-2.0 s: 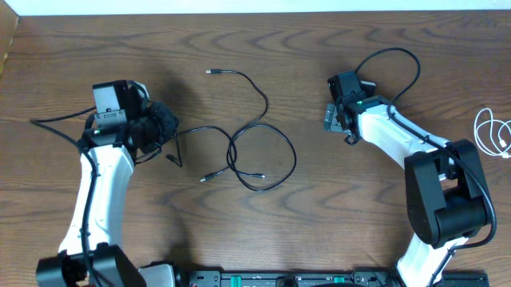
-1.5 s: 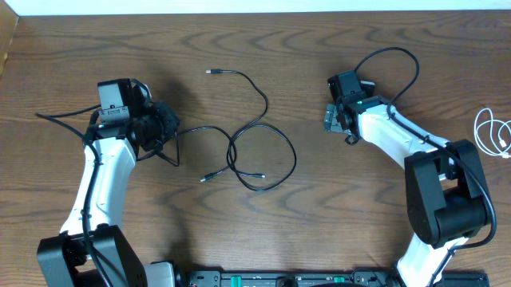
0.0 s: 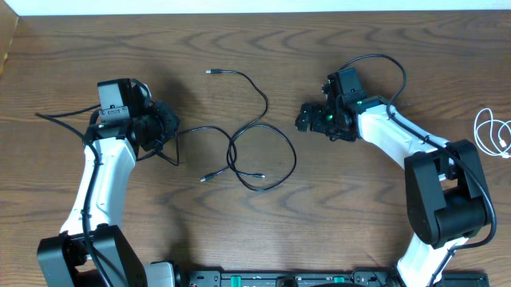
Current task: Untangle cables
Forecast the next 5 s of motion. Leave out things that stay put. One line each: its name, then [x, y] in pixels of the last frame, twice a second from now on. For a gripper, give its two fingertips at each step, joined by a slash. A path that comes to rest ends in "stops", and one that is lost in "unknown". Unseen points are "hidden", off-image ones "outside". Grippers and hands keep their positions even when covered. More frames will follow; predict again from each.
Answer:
robot's left gripper: [176, 120]/[177, 119] [176, 120]/[177, 119] [173, 118]/[175, 117] [162, 122]/[172, 114] [166, 121]/[175, 114] stops
robot's right gripper: [297, 122]/[328, 130] [294, 124]/[325, 131] [293, 124]/[324, 131] [290, 120]/[321, 127] [286, 125]/[294, 126] [259, 138]/[274, 139] [256, 166]/[261, 167] [257, 161]/[263, 159] [257, 185]/[261, 175] stops

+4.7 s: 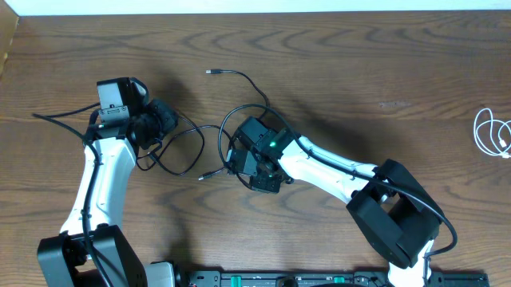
long black cable: [224, 153] [223, 153] [217, 153] [210, 153] [203, 159] [200, 162] stops
short black cable: [239, 122] [238, 122] [234, 120] [228, 116] [222, 120] stops
robot's right gripper: [258, 186]/[261, 174] [256, 186]/[257, 181] [253, 174]/[253, 174] [221, 174]/[221, 174] [214, 196]/[214, 196] [210, 203]/[210, 203] [209, 206]/[212, 198] [209, 206]/[211, 199] [206, 217]/[208, 204] [206, 188]/[214, 171] [220, 162]/[234, 147]

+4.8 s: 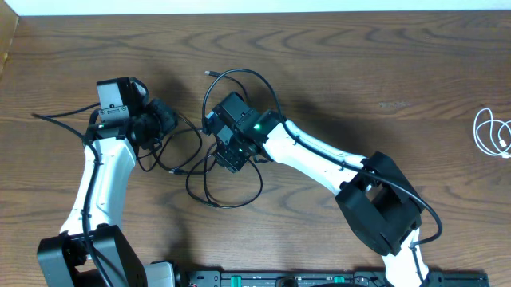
long black cable: [204, 163] [204, 163] [202, 159] [220, 154] [235, 150] [237, 151] [237, 150] [250, 151] [251, 150] [235, 150] [236, 147]
short black cable: [220, 123] [220, 123] [220, 123] [235, 119] [246, 114] [246, 113] [246, 112] [248, 114] [249, 114] [242, 114] [242, 113]
robot's left gripper: [169, 120]/[176, 114] [169, 120]/[176, 114] [169, 120]/[176, 114] [169, 120]/[176, 114] [169, 120]/[176, 114] [168, 121]/[177, 113] [199, 119]/[208, 114] [217, 124]/[229, 119] [217, 122]/[228, 118] [198, 121]/[209, 115] [197, 122]/[210, 115]
robot's right gripper: [219, 162]/[231, 147] [227, 162]/[241, 148] [241, 150]/[241, 150] [279, 143]/[279, 143] [303, 137]/[303, 137] [312, 142]/[312, 142] [307, 138]/[307, 138] [335, 143]/[335, 143] [332, 144]/[335, 144] [298, 142]/[298, 142] [312, 139]/[312, 139]

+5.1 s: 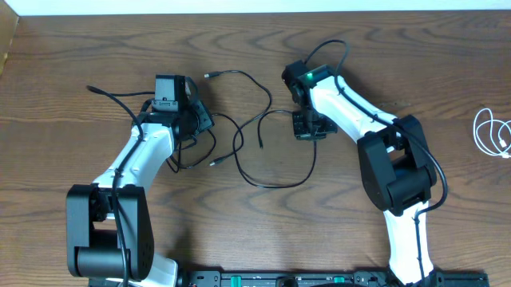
long black cable: [237, 146] [237, 146] [237, 146] [238, 146] [247, 150] [248, 151] [245, 152] stops
robot's left gripper: [197, 122]/[210, 115] [197, 122]/[210, 115] [197, 122]/[210, 115] [197, 122]/[210, 115] [197, 122]/[210, 115] [197, 122]/[210, 115] [197, 122]/[210, 115] [197, 122]/[210, 115] [186, 128]/[199, 121] [164, 140]/[177, 128] [157, 143]/[173, 127]
robot's right gripper: [313, 138]/[317, 137] [291, 112]/[305, 111] [263, 122]/[272, 121] [265, 131]/[265, 131] [289, 142]/[291, 142] [283, 149]/[291, 149] [276, 154]/[278, 154] [246, 155]/[261, 152] [223, 152]/[228, 150] [208, 161]/[215, 159] [210, 156]/[224, 156]

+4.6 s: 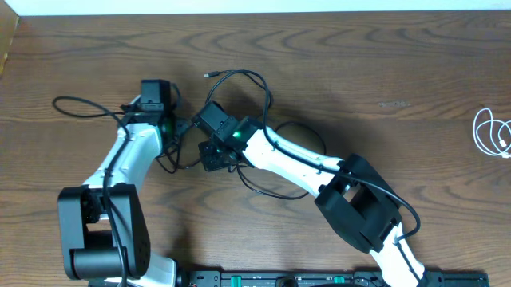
long black cable: [241, 152] [241, 152] [241, 152] [241, 152] [242, 151] [242, 149] [244, 148] [244, 148] [244, 148] [241, 149] [230, 152]
robot's right gripper: [210, 160]/[214, 159] [211, 156]/[225, 156] [216, 158]/[227, 161] [222, 160]/[227, 161] [230, 159]/[230, 159] [241, 149]/[241, 149] [239, 148]/[239, 148] [237, 148]/[239, 148] [242, 146]/[255, 143] [308, 147]/[331, 143] [323, 165]/[329, 165]

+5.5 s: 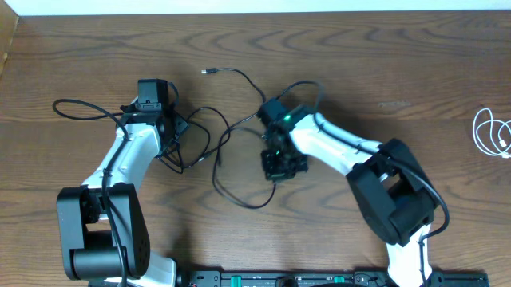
robot's right gripper: [273, 181]/[273, 181] [281, 171]/[281, 171] [287, 163]/[302, 161] [245, 143]/[249, 142] [225, 145]/[232, 144] [208, 157]/[216, 155] [204, 154]/[220, 157] [207, 160]/[211, 162] [200, 154]/[201, 154] [204, 161]/[212, 168] [207, 161]/[212, 166]

